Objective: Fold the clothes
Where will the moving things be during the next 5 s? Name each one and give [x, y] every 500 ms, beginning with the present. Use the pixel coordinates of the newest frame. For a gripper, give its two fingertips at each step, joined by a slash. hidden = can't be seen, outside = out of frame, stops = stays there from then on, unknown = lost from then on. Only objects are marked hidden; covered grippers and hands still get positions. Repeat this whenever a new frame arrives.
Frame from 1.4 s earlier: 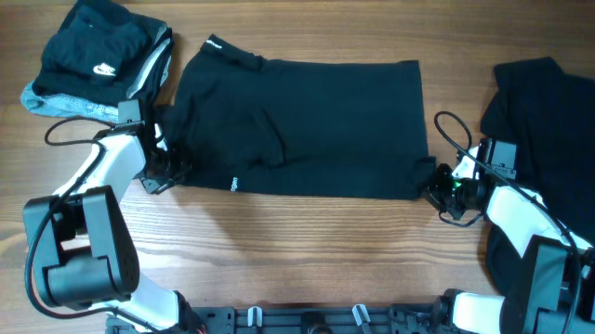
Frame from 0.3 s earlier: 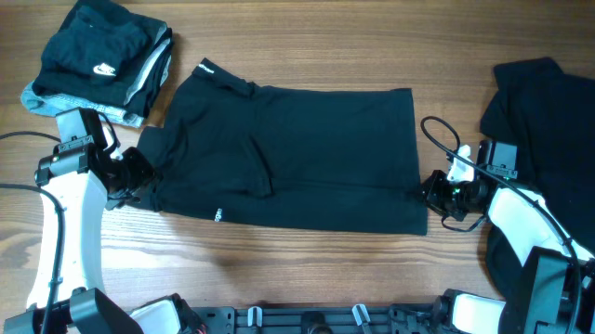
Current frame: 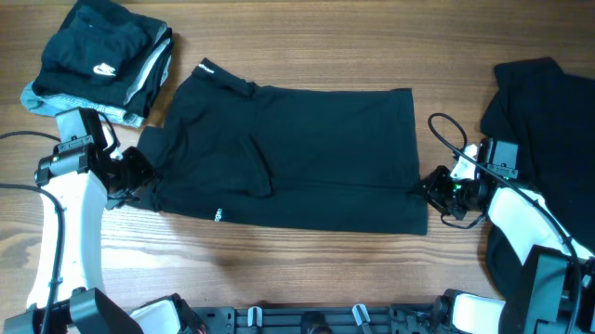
robot's left gripper: [134, 187]/[153, 174] [134, 186]/[152, 172] [135, 185]/[153, 171] [159, 171]/[180, 160] [222, 186]/[250, 187] [216, 181]/[237, 183] [211, 179]/[211, 179] [196, 173]/[217, 168] [194, 70]/[225, 68] [217, 85]/[232, 82] [211, 70]/[211, 70]
robot's right gripper: [416, 184]/[423, 189] [418, 181]/[425, 186] [424, 175]/[425, 176] [427, 171]/[428, 171] [427, 171]/[428, 172] [427, 171]/[428, 172] [424, 169]/[424, 169] [413, 157]/[435, 168] [450, 61]/[475, 73] [430, 80]/[451, 92] [429, 70]/[450, 78]

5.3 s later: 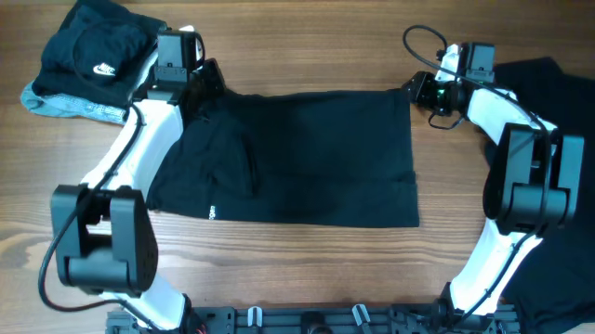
black polo shirt: [286, 154] [287, 155] [287, 156] [287, 157] [285, 163] [279, 170] [273, 176] stops
robot's left gripper: [209, 77]/[209, 77] [208, 86]/[208, 86] [202, 81]/[202, 81] [202, 81]/[202, 80] [201, 88]/[201, 88] [181, 130]/[181, 130] [176, 148]/[177, 148] [160, 158]/[191, 150] [160, 160]/[191, 152] [160, 164]/[193, 155] [170, 180]/[203, 171]
robot's right gripper: [406, 83]/[422, 89] [401, 93]/[401, 93] [401, 74]/[425, 83] [398, 91]/[400, 92] [413, 94]/[413, 94] [424, 136]/[424, 137] [421, 156]/[423, 157] [400, 153]/[423, 160] [409, 166]/[409, 166] [414, 173]/[431, 180] [399, 184]/[400, 184]

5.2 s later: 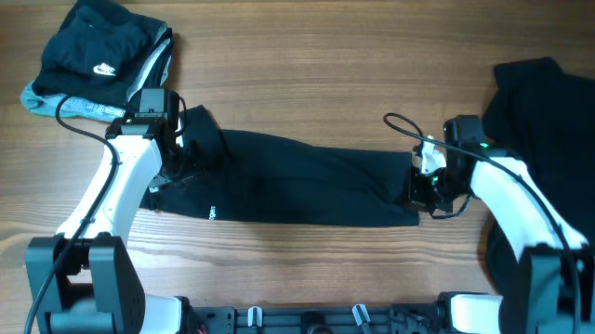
black polo shirt: [272, 177] [272, 177] [270, 178] [270, 178] [272, 174] [274, 172] [274, 172] [274, 172] [273, 172] [278, 172] [287, 172]
robot's left gripper: [171, 180]/[203, 171] [174, 176]/[199, 168] [176, 185]/[176, 185] [168, 185]/[169, 185] [168, 184]/[169, 184] [168, 182]/[169, 182] [162, 185]/[175, 181] [169, 166]/[170, 165] [174, 169]/[200, 157] [158, 145]/[191, 135] [157, 145]/[192, 135]
robot's right gripper: [397, 198]/[398, 199] [397, 193]/[410, 196] [390, 199]/[407, 205] [401, 165]/[419, 171] [407, 152]/[408, 152] [409, 146]/[409, 146] [402, 135]/[419, 142] [375, 170]/[392, 174] [415, 166]/[436, 180] [416, 179]/[417, 179] [378, 166]/[379, 167]

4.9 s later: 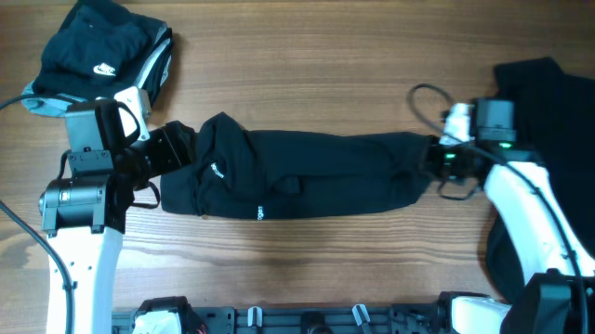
black polo shirt: [290, 172] [274, 172] [265, 172] [265, 172] [264, 172] [266, 172] [269, 172] [274, 173] [281, 175] [288, 180] [286, 182]
robot's left gripper: [158, 145]/[192, 135] [158, 147]/[192, 136] [158, 147]/[192, 136] [158, 147]/[192, 136] [155, 165]/[194, 151] [168, 180]/[198, 162] [207, 169]/[225, 167] [171, 169]/[199, 161] [209, 167]/[219, 166] [215, 176]/[234, 172] [223, 189]/[223, 189]
robot's right gripper: [411, 159]/[413, 160] [311, 177]/[313, 177] [349, 162]/[351, 162] [301, 159]/[304, 159] [294, 200]/[299, 200] [327, 168]/[345, 172] [322, 171]/[338, 175] [322, 172]/[338, 176] [322, 172]/[338, 176] [332, 175]/[341, 180] [327, 176]/[338, 183]

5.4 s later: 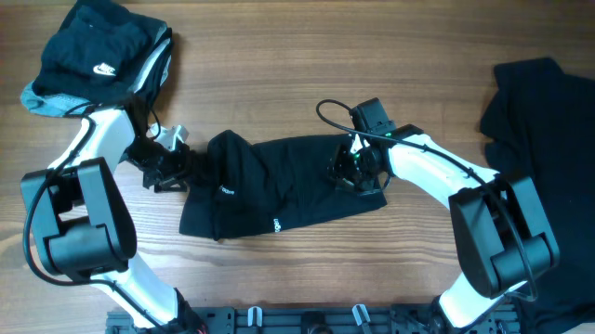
black polo shirt: [278, 184] [282, 187] [277, 186] [258, 172] [285, 176] [286, 176] [285, 176] [293, 170] [306, 161] stops
robot's left gripper: [188, 187]/[206, 181] [203, 178]/[226, 176] [222, 197]/[222, 197] [226, 151]/[227, 151] [296, 169]/[311, 170] [215, 140]/[242, 132] [210, 146]/[238, 138] [210, 142]/[239, 135] stops
robot's right gripper: [325, 175]/[339, 183] [324, 175]/[339, 183] [331, 177]/[347, 184] [358, 152]/[375, 161] [362, 151]/[379, 160] [310, 167]/[337, 164] [320, 146]/[338, 147] [337, 119]/[338, 119] [333, 174]/[352, 175] [339, 150]/[340, 150] [320, 167]/[329, 165]

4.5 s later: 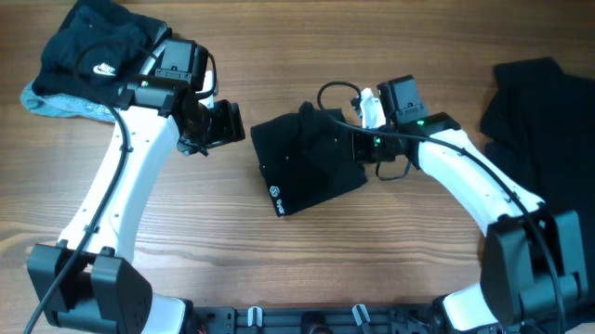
black polo shirt: [309, 160] [308, 160] [307, 161] [296, 143] [199, 58] [89, 20] [87, 51] [90, 60] stops
robot's left gripper: [209, 142]/[241, 134] [209, 143]/[241, 134] [255, 174]/[285, 160] [288, 167]/[291, 165] [192, 12]/[194, 11] [80, 8]/[82, 6] [47, 71]/[48, 53] [48, 57]/[48, 57] [92, 47]/[98, 44] [135, 124]/[192, 132] [119, 178]/[184, 189]
robot's right gripper: [339, 150]/[340, 150] [320, 167]/[329, 165] [308, 174]/[318, 178] [308, 176]/[318, 179] [324, 151]/[335, 151] [323, 151]/[335, 152] [321, 150]/[333, 151] [321, 158]/[334, 157] [324, 158]/[336, 157] [382, 145]/[422, 136] [390, 167]/[439, 172]

